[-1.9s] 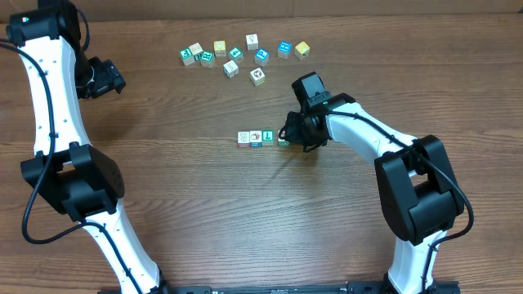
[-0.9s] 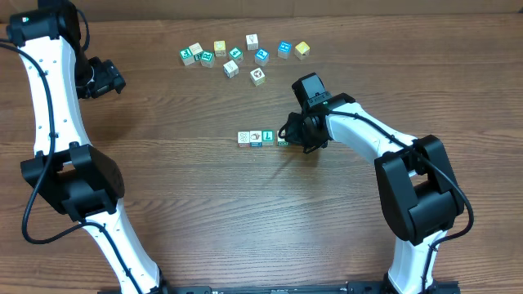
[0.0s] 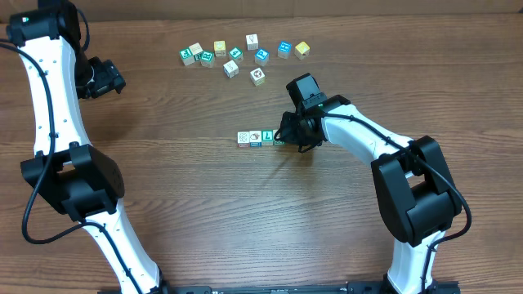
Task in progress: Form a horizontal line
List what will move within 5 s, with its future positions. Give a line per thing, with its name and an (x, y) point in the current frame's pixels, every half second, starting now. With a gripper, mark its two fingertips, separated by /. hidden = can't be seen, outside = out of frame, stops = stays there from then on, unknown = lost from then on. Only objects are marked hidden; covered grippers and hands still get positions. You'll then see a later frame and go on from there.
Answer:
robot's right gripper: (289, 136)/(289, 136) (292, 135)/(292, 135) (298, 133)/(298, 133) (306, 129)/(306, 129) (326, 117)/(335, 119) (317, 115)/(352, 125) stops

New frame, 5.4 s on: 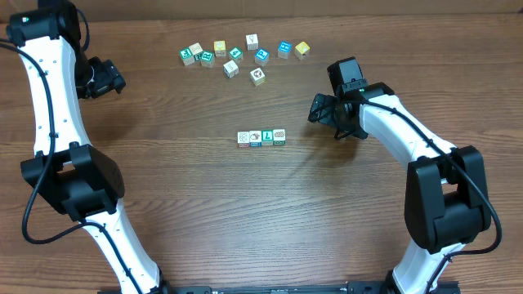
robot's right gripper: (317, 115)/(352, 126) (317, 115)/(352, 126) (317, 115)/(352, 126) (317, 115)/(352, 126) (317, 117)/(352, 127) (320, 94)/(361, 98) (334, 81)/(380, 83) (337, 61)/(387, 54) (348, 60)/(402, 41) (357, 79)/(412, 56) (366, 109)/(421, 87)

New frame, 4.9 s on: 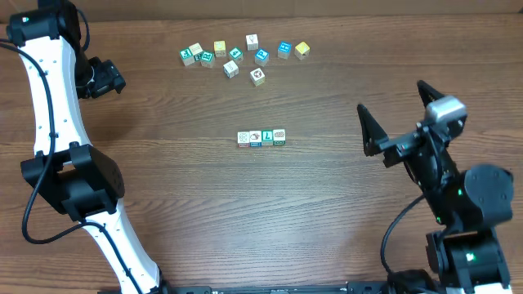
robot's right gripper: (363, 105)/(417, 84) (375, 121)/(435, 97) (380, 152)/(442, 129) (378, 172)/(439, 152) (372, 172)/(429, 152) (362, 170)/(412, 151) (350, 176)/(392, 159) (361, 169)/(404, 159) stops

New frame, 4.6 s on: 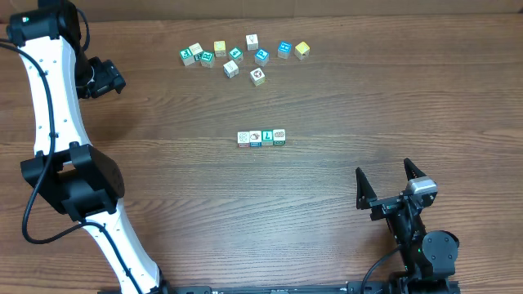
robot's left gripper: (79, 114)/(118, 94) (79, 114)/(117, 94) (47, 100)/(92, 72) (40, 99)/(86, 70) (59, 77)/(107, 51) (77, 62)/(121, 39) (100, 95)/(140, 76) (123, 96)/(161, 83) (134, 120)/(172, 109) (141, 151)/(178, 143) (144, 171)/(181, 164)

